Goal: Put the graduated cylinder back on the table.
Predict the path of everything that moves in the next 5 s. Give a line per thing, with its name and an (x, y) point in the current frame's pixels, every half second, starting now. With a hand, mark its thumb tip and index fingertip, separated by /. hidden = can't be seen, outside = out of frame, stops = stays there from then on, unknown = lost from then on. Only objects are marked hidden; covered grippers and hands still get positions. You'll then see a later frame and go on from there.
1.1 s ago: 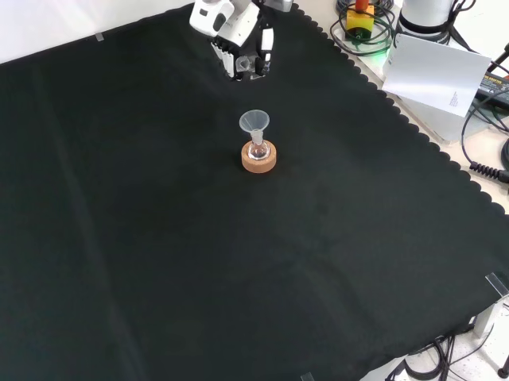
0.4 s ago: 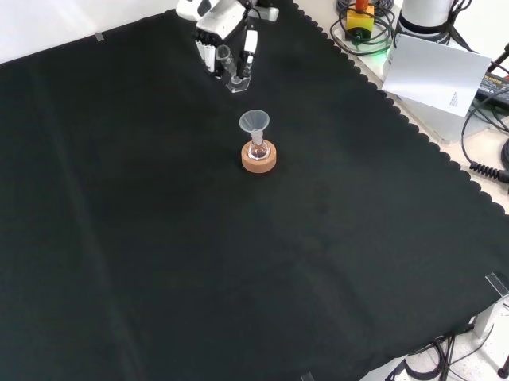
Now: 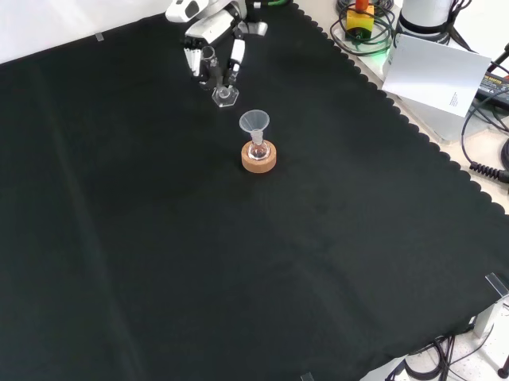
clear glass graduated cylinder: (217, 76) (201, 89) (188, 97) (184, 101) (183, 104) (182, 105) (181, 106) (176, 105) stops
five-fingered robot hand: (226, 82)/(204, 83) (210, 96)/(189, 95) (197, 106)/(178, 103) (192, 112)/(172, 108) (191, 115)/(172, 111) (190, 116)/(170, 113) (189, 116)/(168, 114) (184, 114)/(162, 114) (180, 110)/(154, 110) (182, 104)/(143, 102) (184, 88)/(140, 83)

